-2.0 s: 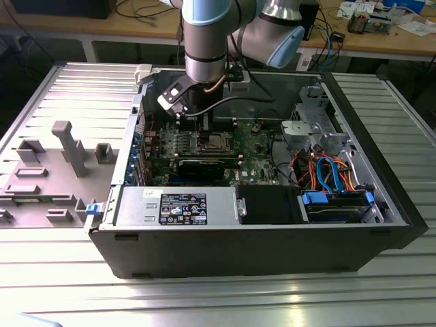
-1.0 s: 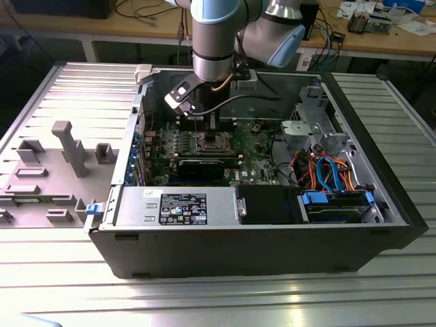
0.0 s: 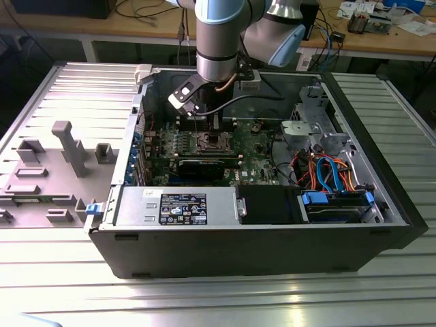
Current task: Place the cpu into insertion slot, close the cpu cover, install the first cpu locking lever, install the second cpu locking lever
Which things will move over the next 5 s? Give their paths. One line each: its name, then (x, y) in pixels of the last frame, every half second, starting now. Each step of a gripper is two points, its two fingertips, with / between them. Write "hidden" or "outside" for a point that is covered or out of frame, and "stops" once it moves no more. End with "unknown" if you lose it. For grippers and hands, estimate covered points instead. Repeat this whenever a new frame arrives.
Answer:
gripper: (212, 144)/(212, 144) (212, 144)/(212, 144) (212, 143)/(212, 143) (212, 141)/(212, 140) (212, 139)/(212, 139) (212, 138)/(212, 138) (213, 137)/(213, 137) (213, 136)/(213, 136) (213, 134)/(213, 134) (213, 132)/(213, 132) (213, 131)/(213, 130)

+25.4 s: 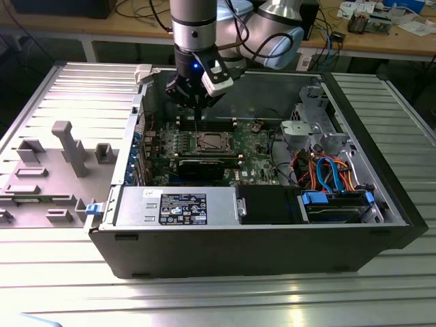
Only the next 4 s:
gripper: (198, 123)/(197, 123) (189, 124)/(188, 124) (185, 123)/(185, 123) (186, 120)/(185, 120) (187, 119)/(187, 119) (188, 120)/(187, 120) stops

